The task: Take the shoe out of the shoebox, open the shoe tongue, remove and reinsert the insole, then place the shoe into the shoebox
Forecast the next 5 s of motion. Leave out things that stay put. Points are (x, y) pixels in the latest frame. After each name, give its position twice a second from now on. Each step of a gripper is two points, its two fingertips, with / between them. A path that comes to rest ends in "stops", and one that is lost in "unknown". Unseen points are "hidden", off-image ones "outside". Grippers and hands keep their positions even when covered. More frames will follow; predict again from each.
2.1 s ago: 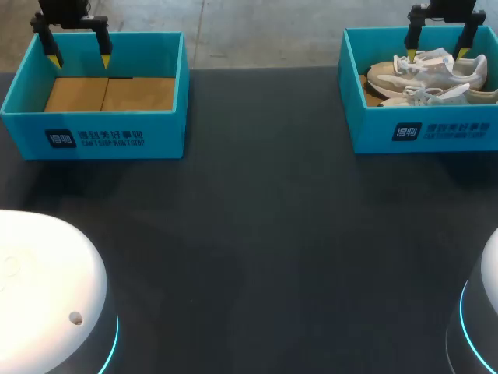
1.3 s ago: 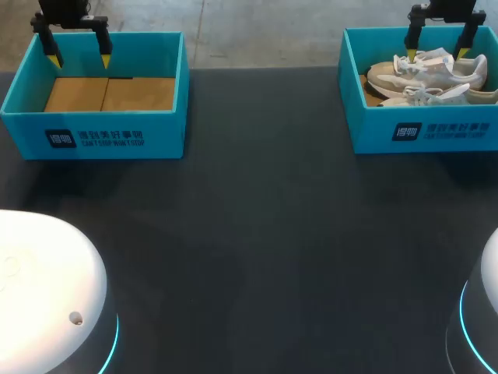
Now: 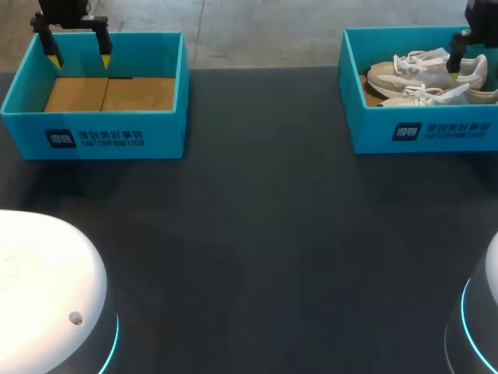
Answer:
robot's right gripper: (454, 81)/(494, 78) (473, 83)/outside (478, 86)/outside (483, 91)/outside (486, 95)/outside (488, 99)/outside (488, 102)/outside (490, 106)/outside (491, 105)/outside (493, 106)/outside (496, 106)/outside

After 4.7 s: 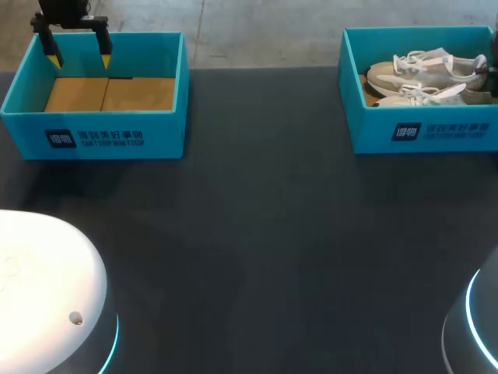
white sneaker: (437, 107) (435, 107) (434, 107) (434, 107) (434, 106) (434, 101) (435, 92) (435, 82) (436, 72) (438, 61) (432, 61)
robot's right gripper: outside (492, 107)/outside (489, 108)/outside (487, 112)/outside (486, 117)/outside (491, 115)/(496, 115) (494, 98)/outside outside outside outside outside

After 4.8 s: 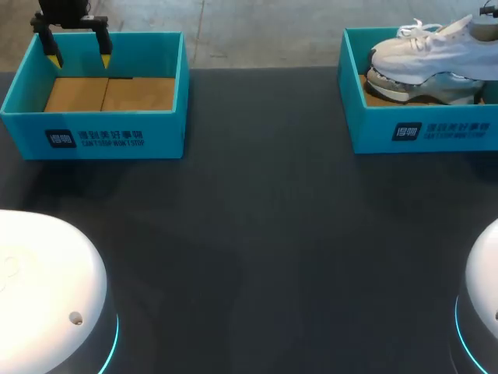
white sneaker: (440, 55) (420, 71) (401, 87) (382, 103) (376, 113) (370, 122) (346, 147) (322, 173) (299, 201) (278, 225) (267, 234)
robot's right gripper: outside outside (485, 70)/(492, 70) (457, 96)/(463, 96) (444, 118)/(451, 117) (445, 118)/(451, 118) (425, 138)/(432, 137) (399, 170)/(405, 170) (376, 199)/(382, 198) (350, 218)/(356, 218) (338, 226)/(344, 226)

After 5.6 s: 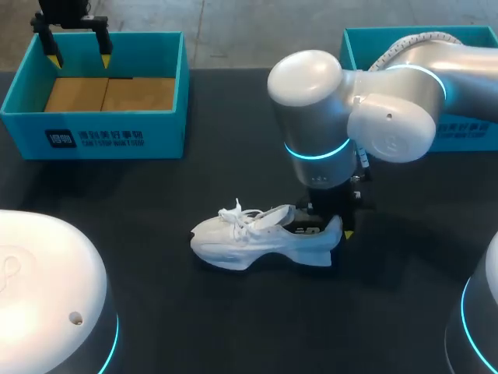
robot's right gripper: (339, 235)/(345, 235) (345, 238)/(350, 238) (346, 239)/(353, 240) (329, 232)/(368, 233) (329, 211)/(374, 212) (346, 202)/(392, 197) (367, 208)/(409, 199) (370, 204)/(409, 200) (371, 212)/(395, 197) (388, 221)/(398, 197) (390, 229)/(399, 200)

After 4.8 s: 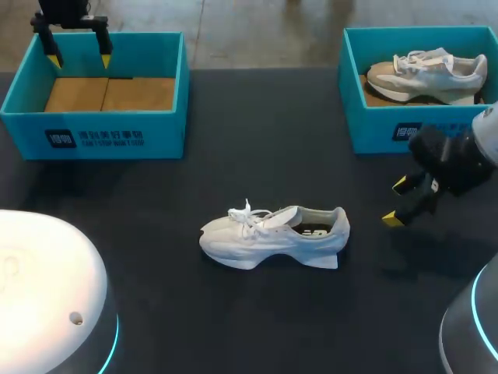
robot's right gripper: (387, 221)/(396, 194) (397, 236)/(401, 204) (397, 244)/(399, 211) (397, 245)/(399, 213) (395, 251)/(395, 218) (391, 249)/(391, 216) (395, 251)/(394, 218) (394, 254)/(393, 221) (378, 257)/(378, 225) (364, 256)/(365, 224) (352, 255)/(353, 223)

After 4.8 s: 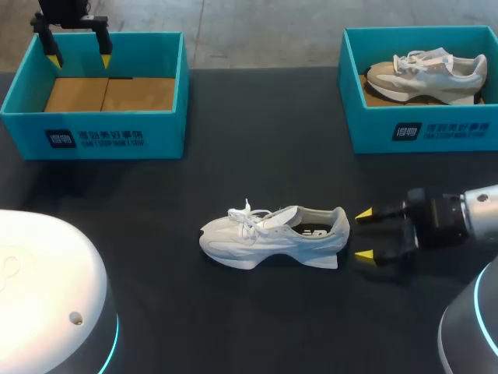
robot's right gripper: (357, 255)/(357, 223) (345, 256)/(347, 224) (335, 256)/(338, 225) (326, 256)/(329, 225) (317, 256)/(320, 225) (312, 257)/(315, 226) (311, 258)/(313, 227) (311, 256)/(312, 228) (311, 256)/(312, 227) (310, 253)/(310, 224) (309, 250)/(309, 222)

